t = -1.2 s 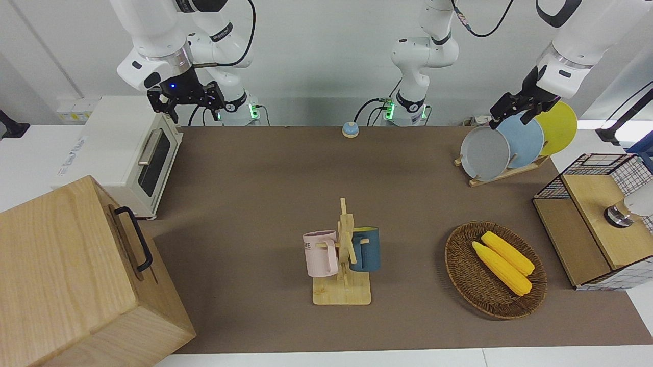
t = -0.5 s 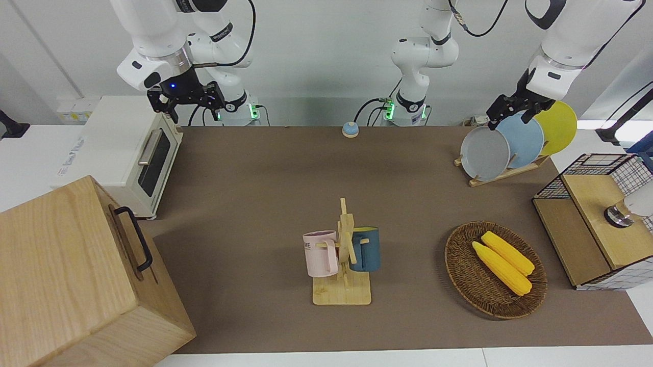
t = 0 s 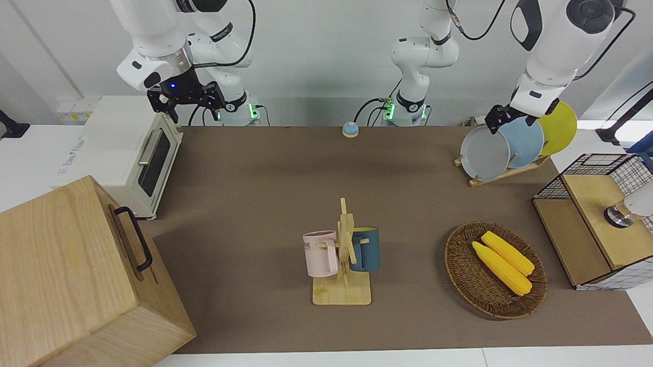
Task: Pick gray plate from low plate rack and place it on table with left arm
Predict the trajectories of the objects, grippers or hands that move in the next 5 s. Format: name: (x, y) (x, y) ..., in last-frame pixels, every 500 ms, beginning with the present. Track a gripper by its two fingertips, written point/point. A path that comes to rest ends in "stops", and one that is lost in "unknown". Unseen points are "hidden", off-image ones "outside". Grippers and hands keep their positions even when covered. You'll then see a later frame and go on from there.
gray plate: (485, 153) (485, 153) (485, 153) (485, 153) (486, 153) (487, 153) (491, 148) (487, 139) (460, 139) (431, 153) (412, 169)
robot's left gripper: (494, 131)/(527, 123) (493, 137)/(526, 128) (490, 147)/(520, 140) (486, 150)/(515, 144) (497, 148)/(504, 147) (496, 148)/(501, 147) (502, 144)/(505, 143) (505, 129)/(509, 128) (472, 130)/(475, 130) (444, 149)/(447, 148) (422, 165)/(425, 164)

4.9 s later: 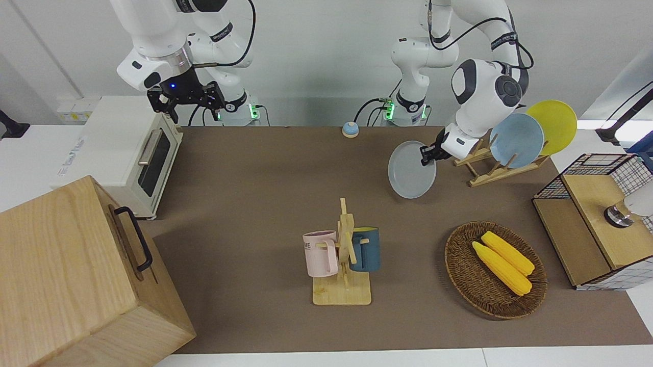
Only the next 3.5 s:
robot's left gripper: (424, 163)/(427, 163) (421, 163)/(423, 162) (421, 163)/(433, 161) (420, 163)/(441, 159) (431, 163)/(455, 158) (466, 149)/(492, 143) (478, 128)/(509, 127) (479, 127)/(510, 126)

